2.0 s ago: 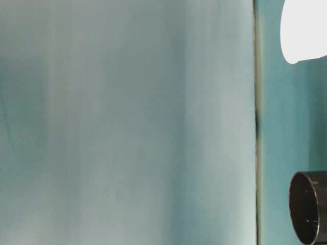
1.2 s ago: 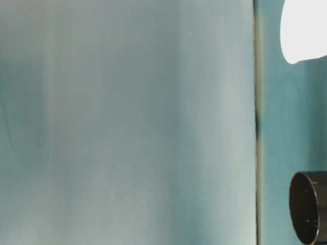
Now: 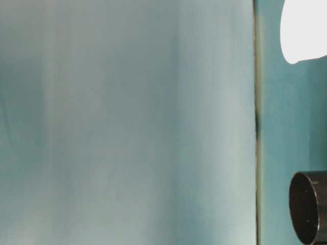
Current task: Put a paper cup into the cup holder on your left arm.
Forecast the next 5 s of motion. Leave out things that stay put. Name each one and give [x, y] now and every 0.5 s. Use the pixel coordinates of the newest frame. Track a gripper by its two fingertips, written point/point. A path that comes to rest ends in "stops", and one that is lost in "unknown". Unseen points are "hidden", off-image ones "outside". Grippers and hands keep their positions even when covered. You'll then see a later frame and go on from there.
black metal cup holder with handle: [317, 208] [317, 208] [317, 208] [315, 205] [310, 189] [297, 120] [304, 116] [311, 115] [315, 112] [317, 109] [317, 106]
left gripper: outside outside [321, 238]/[326, 244] [322, 241]/[326, 244] [316, 225]/[322, 230] [303, 158]/[309, 163] [311, 154]/[317, 160] [320, 152]/[325, 156] [324, 148]/[326, 153] [323, 146]/[326, 152] [319, 148]/[326, 155]

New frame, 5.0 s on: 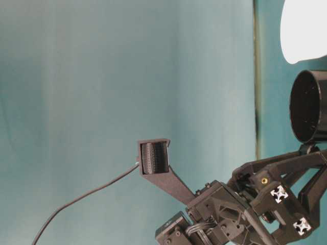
white paper cup: [312, 27] [312, 27] [312, 27] [312, 27] [312, 27] [312, 27] [310, 24] [281, 21] [201, 65] [240, 84] [278, 97]
left gripper: [319, 148]/[326, 155] [319, 160]/[326, 167] [307, 185]/[325, 194] [300, 204]/[325, 216] [300, 211]/[325, 226] [301, 212]/[326, 227] [303, 216]/[326, 230] [307, 219]/[326, 233] [307, 219]/[326, 233] [305, 219]/[326, 232] [303, 216]/[326, 230]
right gripper: outside outside outside outside [289, 17]/[284, 21] [310, 21]/[301, 23] [319, 14]/[314, 15] [274, 14]/[270, 13] [194, 49]/[191, 50] [234, 73]/[231, 72] [275, 90]/[273, 89]

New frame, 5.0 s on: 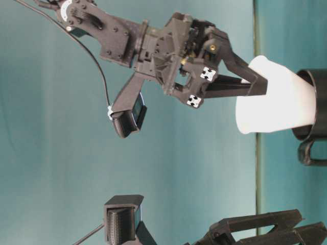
white paper cup: [278, 97] [286, 99] [292, 97] [294, 98] [295, 99] stops
left gripper: [303, 216]/[326, 230] [300, 215]/[325, 228] [301, 215]/[326, 227] [302, 215]/[326, 227] [304, 216]/[326, 227] [307, 218]/[326, 229] [309, 221]/[326, 231] [309, 220]/[326, 230] [309, 219]/[326, 230] [308, 213]/[326, 224] [310, 213]/[326, 224]
right gripper: [275, 90]/[273, 89] [286, 94]/[283, 93] [293, 89]/[291, 88] [297, 89]/[294, 88] [290, 91]/[287, 86] [265, 94]/[265, 83] [241, 96]/[243, 79] [243, 65]/[246, 53] [253, 48]/[257, 41] [259, 19]/[265, 11] [253, 11]/[258, 2]

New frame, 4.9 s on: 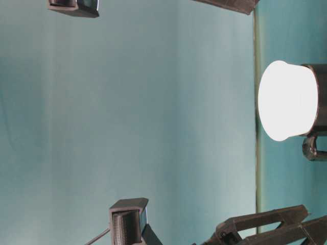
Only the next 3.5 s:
left gripper: [309, 212]/[326, 224] [313, 216]/[326, 228] [292, 223]/[308, 236] [274, 227]/[290, 242] [265, 225]/[279, 240] [256, 221]/[268, 235] stops
right gripper: [252, 11]/[258, 2] [253, 10]/[259, 1] [255, 8]/[259, 1] [244, 10]/[249, 3] [227, 14]/[232, 6] [209, 16]/[215, 8] [205, 17]/[212, 9] [208, 15]/[215, 7]

